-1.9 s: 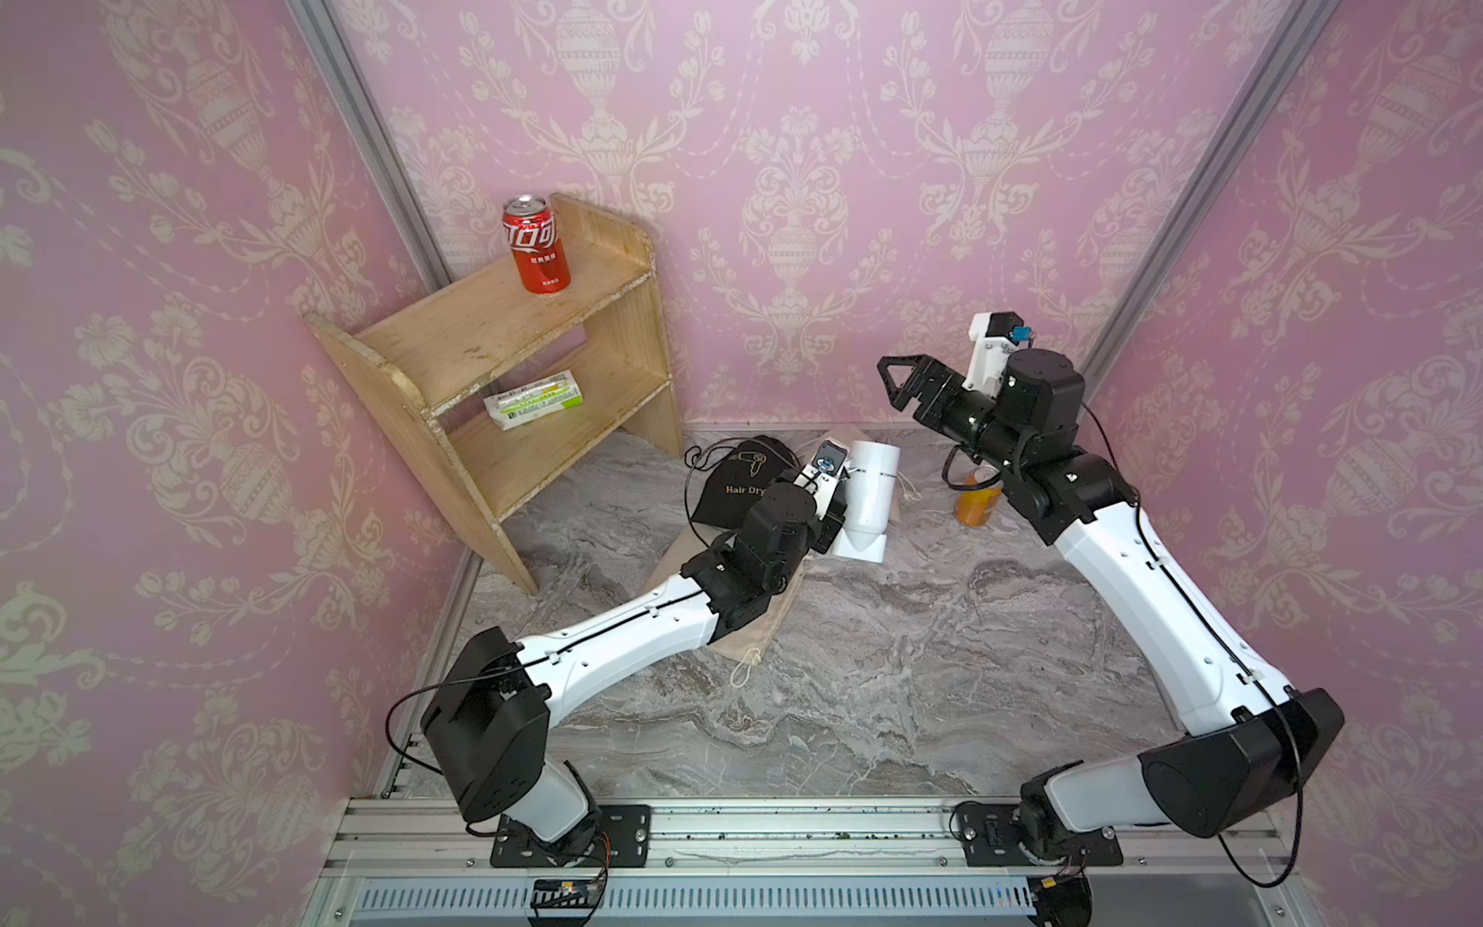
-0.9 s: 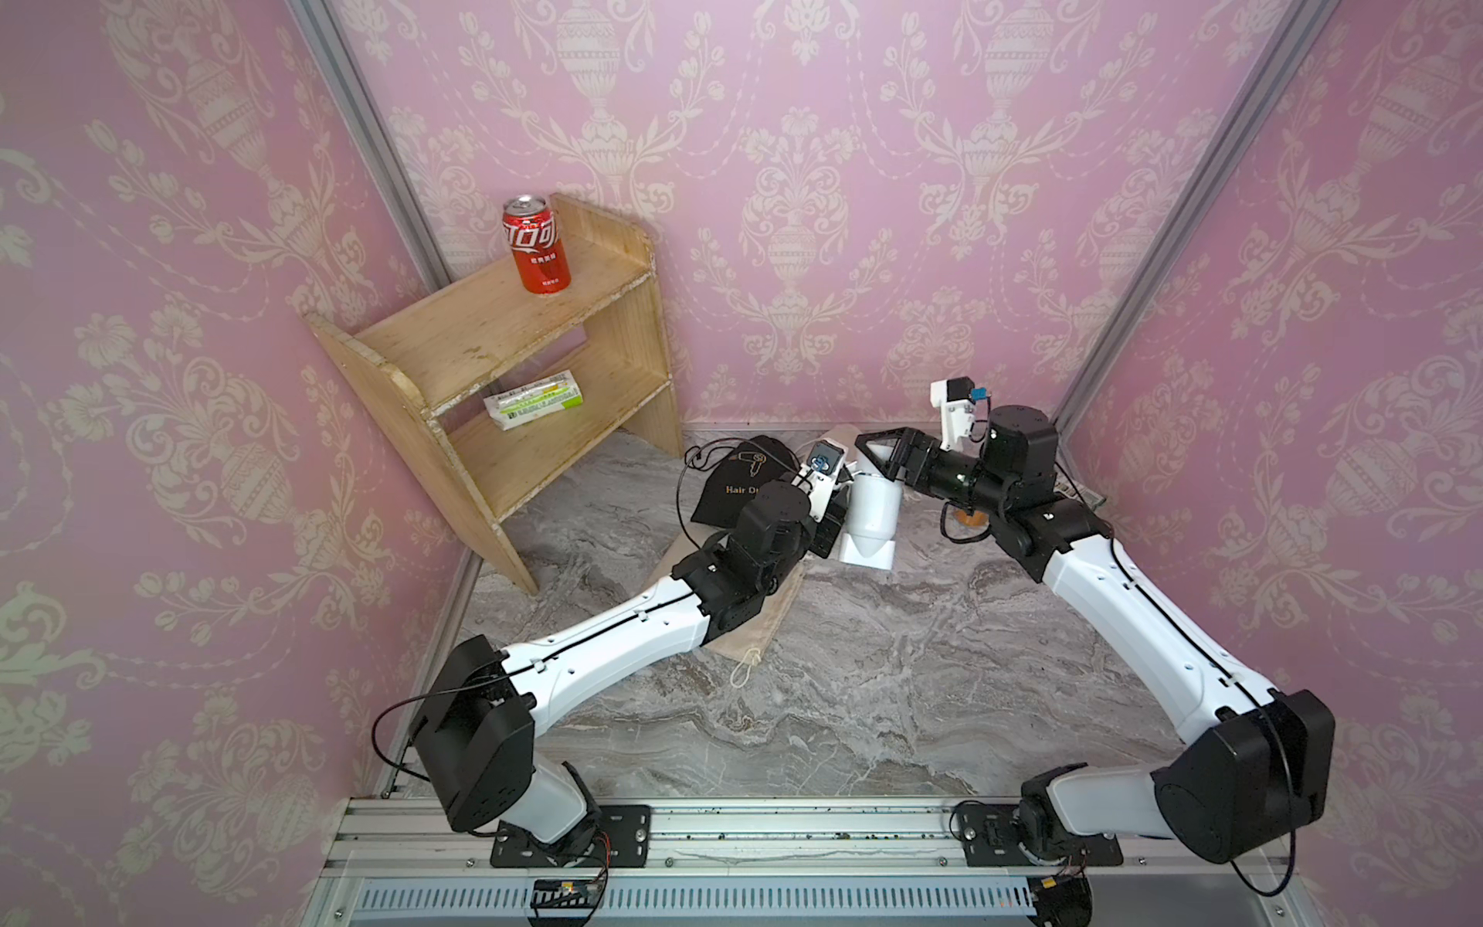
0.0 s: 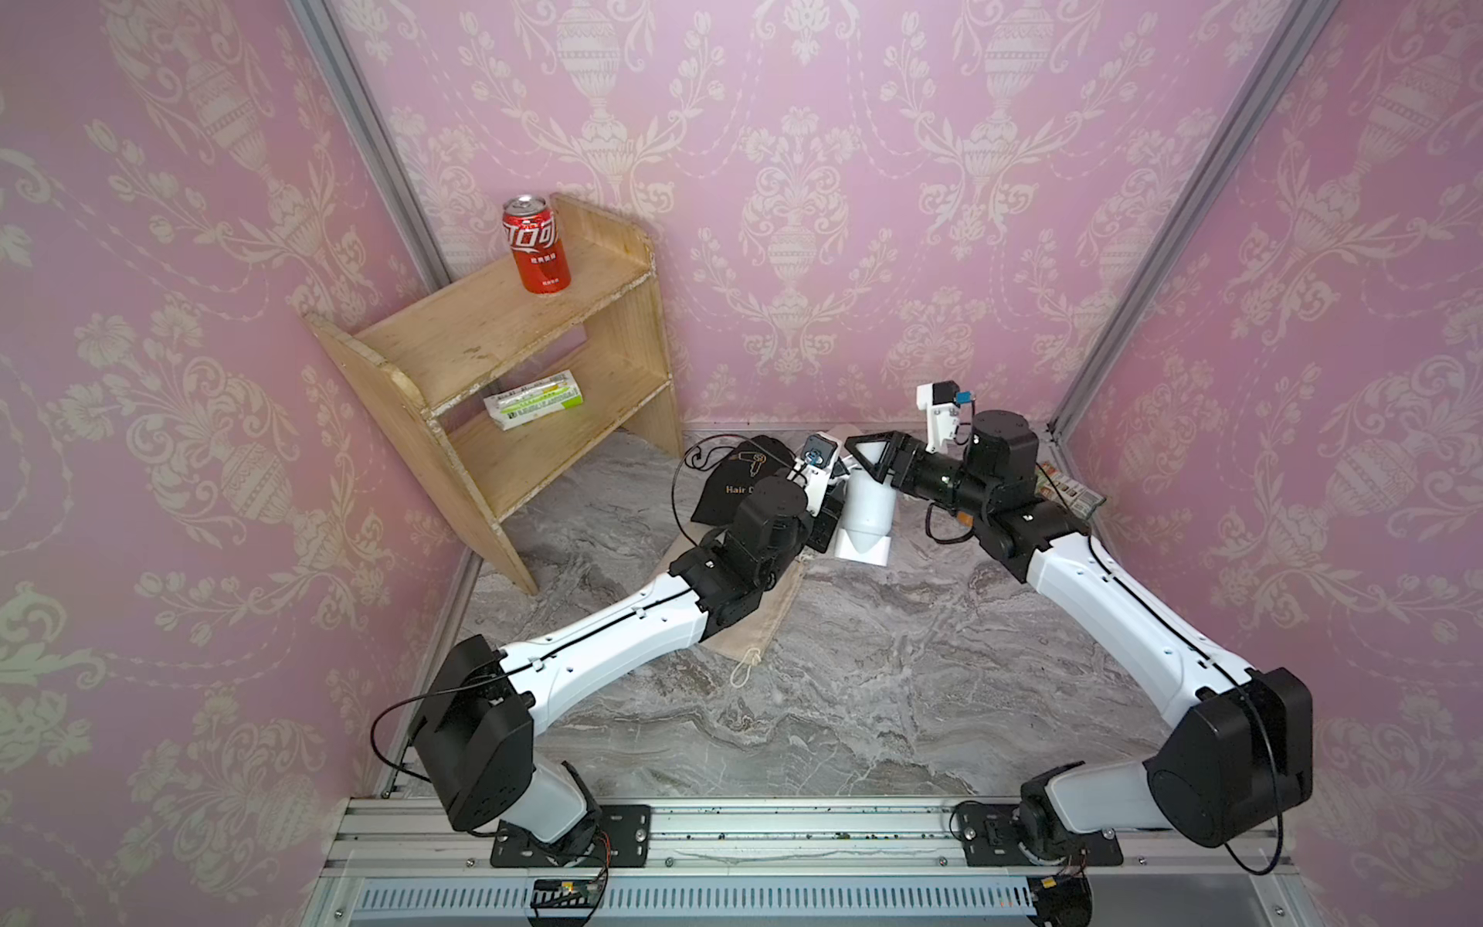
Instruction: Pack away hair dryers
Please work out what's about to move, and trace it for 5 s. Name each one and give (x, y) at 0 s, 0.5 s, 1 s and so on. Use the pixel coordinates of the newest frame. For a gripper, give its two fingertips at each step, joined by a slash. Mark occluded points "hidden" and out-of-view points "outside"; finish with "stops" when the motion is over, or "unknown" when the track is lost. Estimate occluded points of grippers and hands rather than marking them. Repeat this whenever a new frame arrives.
white hair dryer: (860, 505) (860, 505) (862, 510) (860, 514) (860, 512) (864, 512) (854, 512) (845, 511) (837, 508) (834, 502) (821, 509)
robot's left gripper: (812, 469)/(842, 484) (767, 456)/(817, 474) (717, 474)/(764, 481) (753, 504)/(794, 513) (766, 507)/(805, 515) (785, 513)/(824, 520) (767, 516)/(812, 523) (764, 513)/(799, 513) (791, 500)/(818, 499) (807, 489)/(821, 489) (803, 490)/(817, 490)
robot's right gripper: (846, 442)/(867, 451) (849, 443)/(874, 452) (853, 447)/(879, 452) (848, 453)/(873, 458) (846, 452)/(871, 456) (849, 447)/(875, 453) (842, 450)/(867, 456) (832, 449)/(857, 455) (819, 446)/(843, 450) stops

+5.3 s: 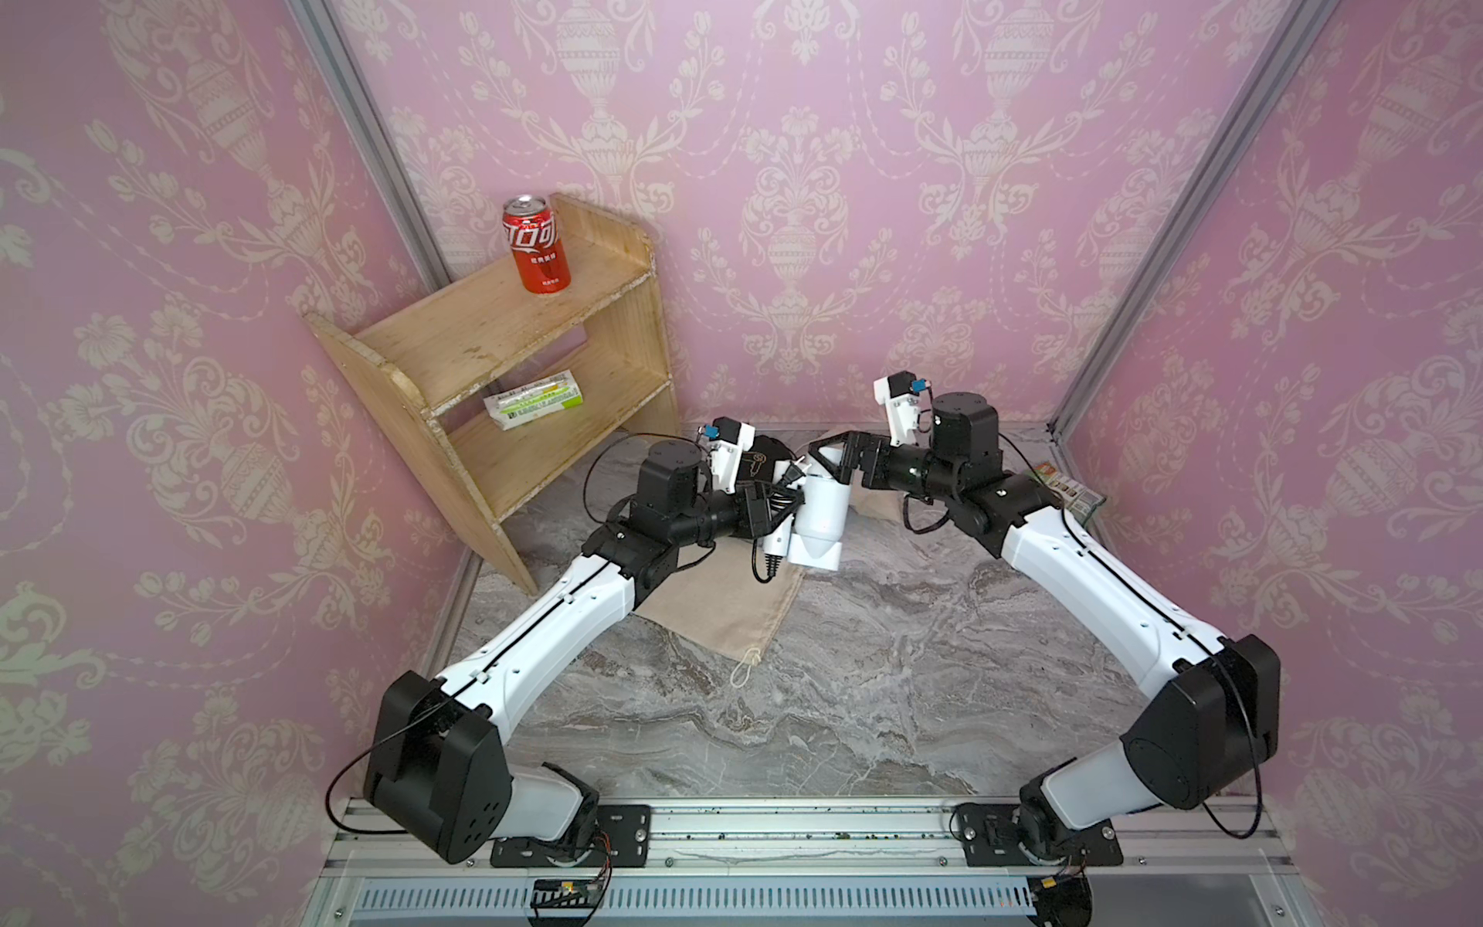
white hair dryer: (811, 514) (759, 521) (707, 528) (665, 533) (665, 530) (665, 528) (666, 528) (670, 527) (674, 526) (664, 529) (660, 540)
beige drawstring bag: (723, 593) (723, 593) (723, 593) (723, 593) (723, 593) (722, 593) (728, 586) (790, 563) (852, 540) (835, 602) (836, 599)
robot's left gripper: (783, 496)/(800, 496) (681, 511)/(704, 505) (633, 530)/(656, 521) (632, 529)/(655, 520) (631, 527)/(655, 518) (632, 525)/(655, 516) (632, 524)/(655, 515) (634, 524)/(657, 516) (641, 522)/(664, 513) (629, 526)/(652, 516) (626, 535)/(649, 525)
robot's right gripper: (812, 446)/(850, 450) (828, 494)/(872, 496) (783, 601)/(817, 595) (758, 612)/(780, 612) (756, 617)/(777, 617) (759, 618)/(784, 618) (771, 615)/(773, 615) (814, 573)/(815, 573) (885, 487)/(886, 486) (791, 612)/(816, 573) (810, 613)/(838, 586)

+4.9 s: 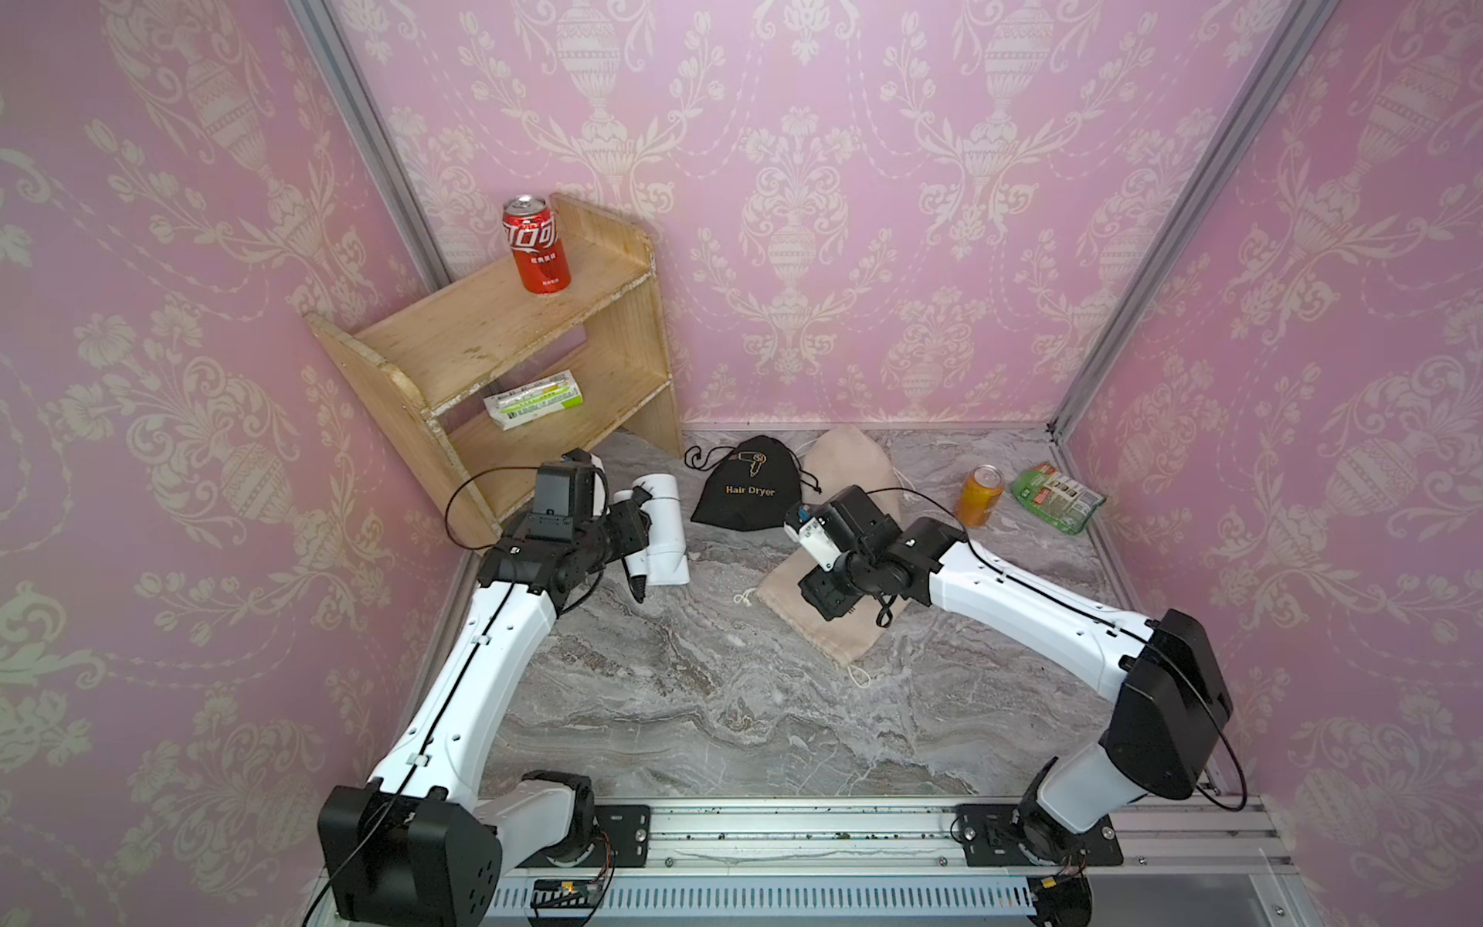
white hair dryer: (658, 533) (670, 568) (672, 570) (677, 572) (689, 591) (704, 611) (730, 645) (761, 650) (777, 655) stops
robot's left gripper: (625, 529)/(648, 520) (638, 562)/(660, 552) (641, 566)/(663, 556) (645, 564)/(666, 553) (659, 586)/(680, 576) (676, 602)/(697, 593) (703, 637)/(724, 630) (740, 637)/(760, 632) (758, 643)/(777, 639) (773, 628)/(791, 624) (773, 630)/(791, 627)
robot's right gripper: (804, 595)/(833, 567) (809, 643)/(835, 620) (795, 638)/(814, 621) (799, 629)/(802, 625) (796, 619)/(801, 616) (796, 614)/(797, 613) (796, 594)/(798, 593) stops

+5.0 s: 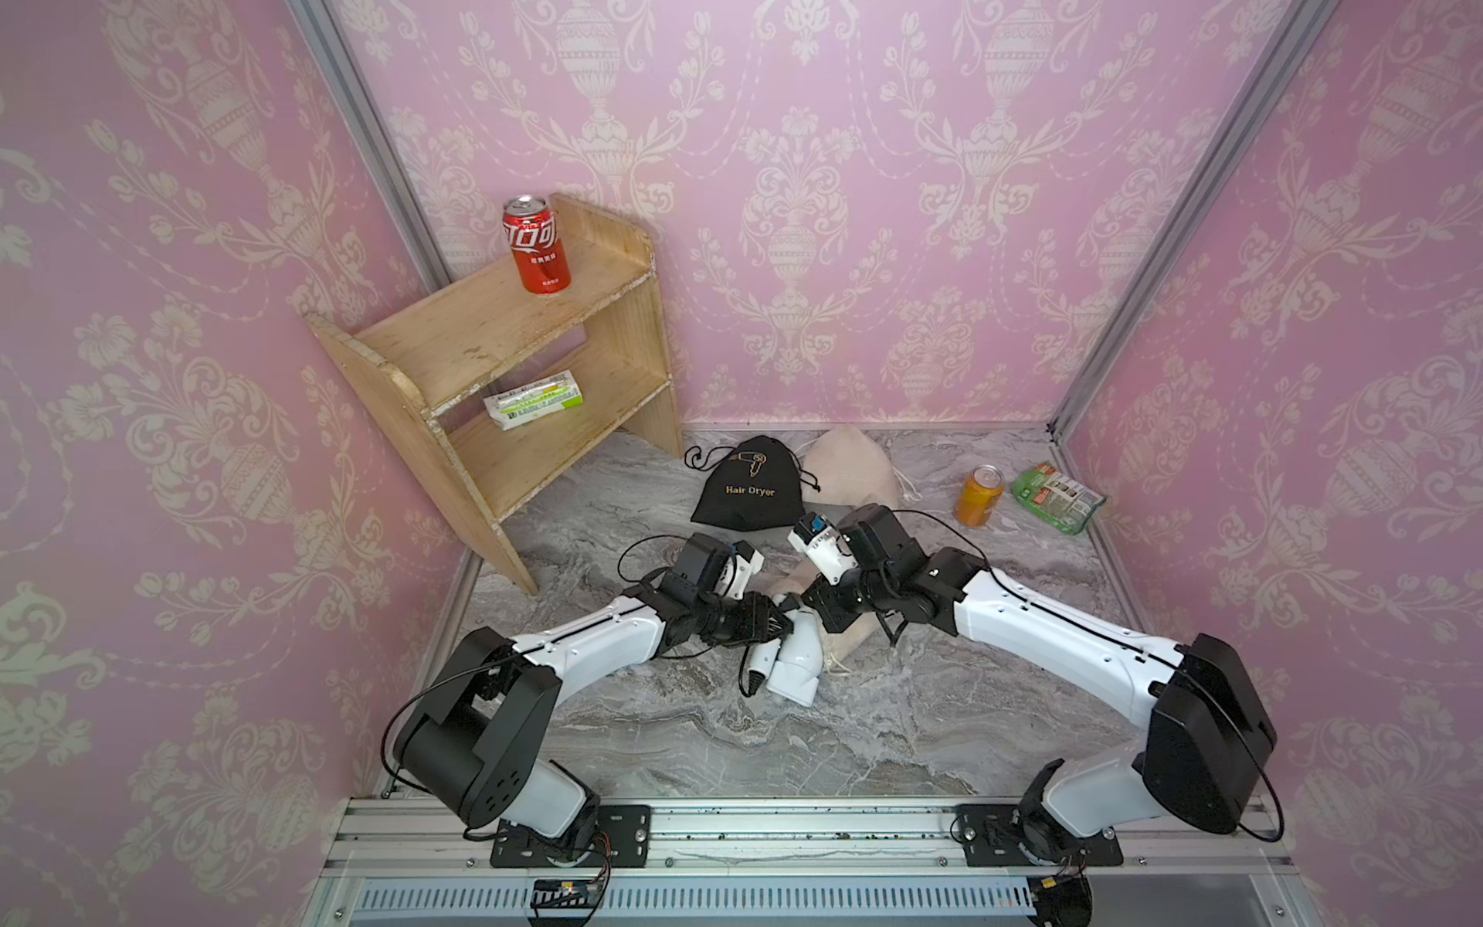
white hair dryer: (788, 651) (785, 637) (776, 619) (769, 603) (762, 593) (755, 591) (755, 591) (755, 597) (757, 603) (770, 607) (771, 609)
beige drawstring bag: (830, 593) (824, 584) (811, 565) (799, 554) (790, 554) (776, 559) (767, 561) (777, 576) (786, 590) (787, 585) (797, 592)
robot's left gripper: (773, 630)/(791, 627) (771, 620)/(789, 616) (758, 598)/(775, 592) (749, 584)/(767, 577) (741, 579)/(758, 570) (729, 579)/(747, 569) (723, 587)/(739, 575) (713, 591)/(738, 570) (699, 584)/(735, 560) (684, 592)/(718, 579) (695, 594)/(730, 589)
robot's right gripper: (802, 598)/(804, 597) (803, 594)/(804, 593) (795, 603)/(796, 602) (790, 605)/(791, 604) (776, 612)/(777, 612) (766, 609)/(767, 608) (753, 618)/(754, 617) (743, 606)/(744, 606) (743, 594)/(744, 594) (757, 582)/(758, 582) (758, 582)/(760, 582)

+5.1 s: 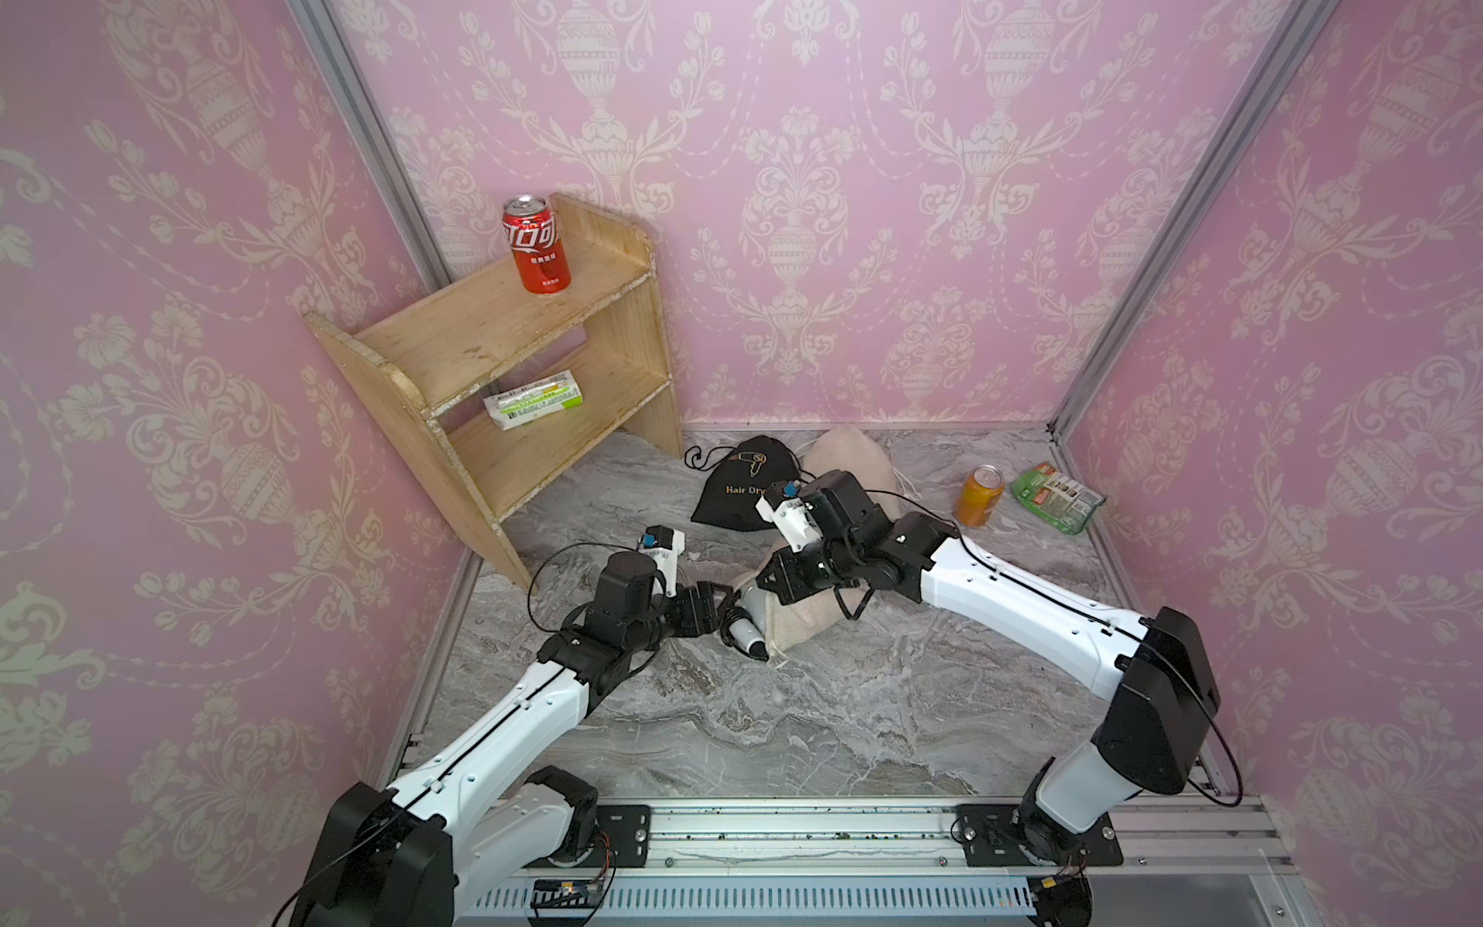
white hair dryer: (772, 610) (772, 616) (772, 614) (779, 605) (786, 607) (785, 601) (781, 593) (793, 548) (804, 544) (804, 585) (798, 593)
beige drawstring bag: (799, 593) (804, 600) (809, 603) (776, 586) (782, 594) (776, 595) (767, 593) (789, 549) (803, 541) (800, 573) (796, 581)
robot's left gripper: (697, 593)/(732, 592) (712, 592)/(744, 597) (734, 580)/(736, 581) (737, 570)/(739, 570) (756, 577)/(757, 577) (757, 568)/(759, 568) (752, 559)/(754, 559) (728, 512)/(730, 512) (758, 497)/(759, 496) (750, 565)/(752, 565) (732, 612)/(734, 612)
robot's right gripper: (758, 580)/(759, 580) (753, 584)/(755, 583) (764, 576)/(766, 575) (793, 565)/(794, 564) (794, 572)/(796, 571) (814, 599)/(831, 594) (820, 590)/(821, 590) (846, 507)/(848, 507) (868, 485)/(869, 484) (853, 586)/(855, 585) (830, 630)/(835, 628)

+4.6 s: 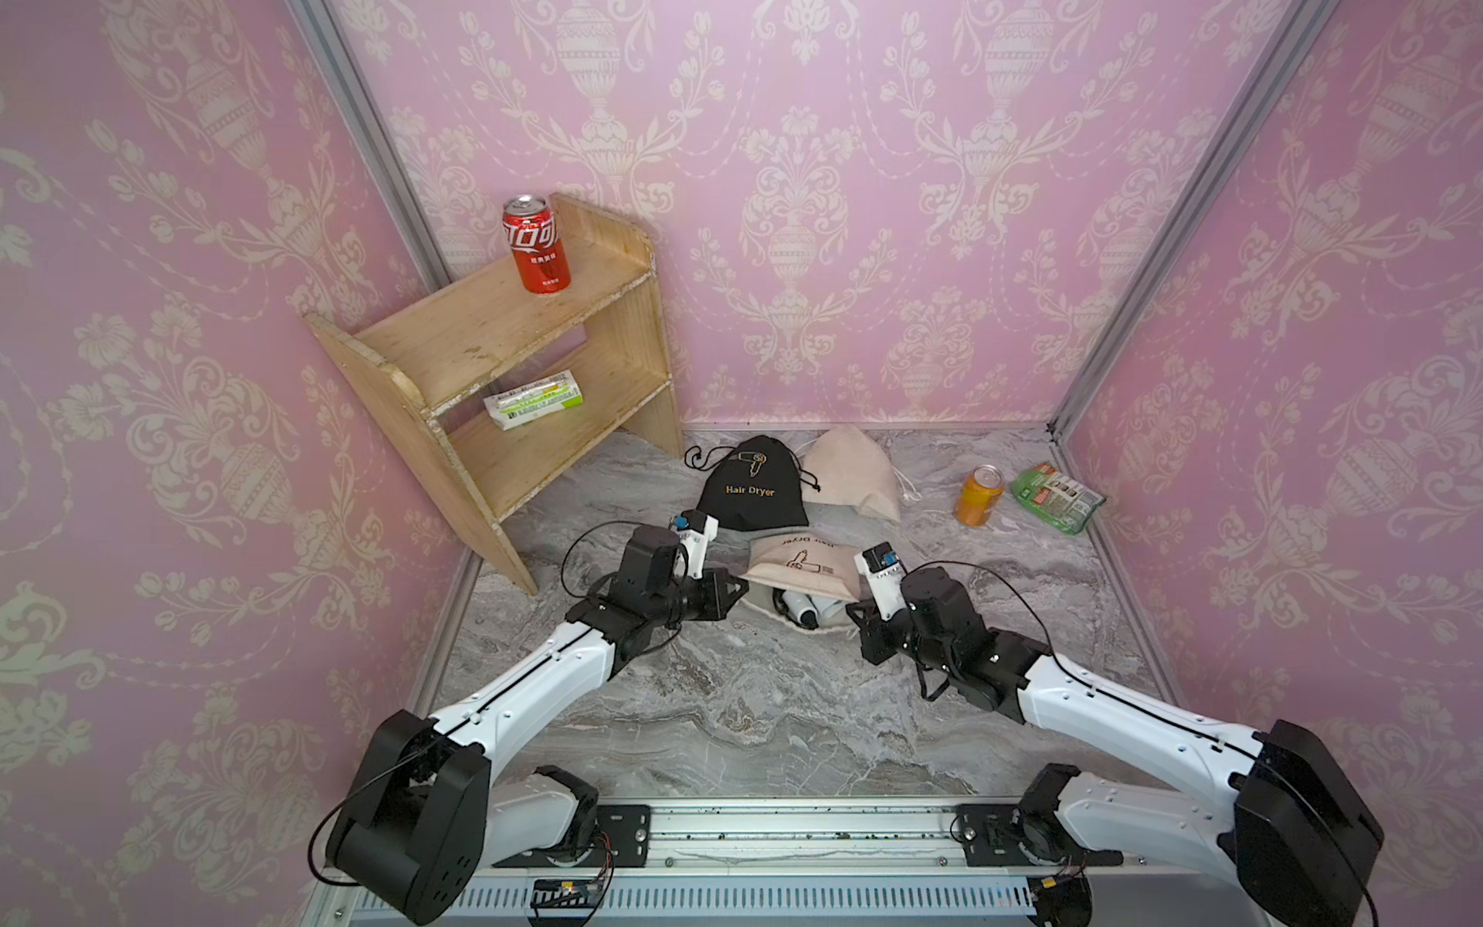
robot's left gripper: (745, 585)/(746, 585) (729, 614)/(731, 614) (690, 613)/(730, 601) (684, 634)/(717, 605) (704, 636)/(715, 597) (713, 638)/(716, 598) (726, 641)/(728, 603) (727, 622)/(727, 620) (722, 599)/(722, 597) (716, 593)/(717, 590) (716, 587)/(716, 585)
robot's right gripper: (848, 606)/(849, 605) (824, 631)/(835, 626) (815, 640)/(855, 615) (838, 626)/(883, 607) (847, 624)/(893, 611) (847, 631)/(891, 620) (846, 637)/(890, 626) (846, 639)/(890, 627) (839, 657)/(876, 642) (814, 666)/(840, 649) (795, 678)/(814, 661)

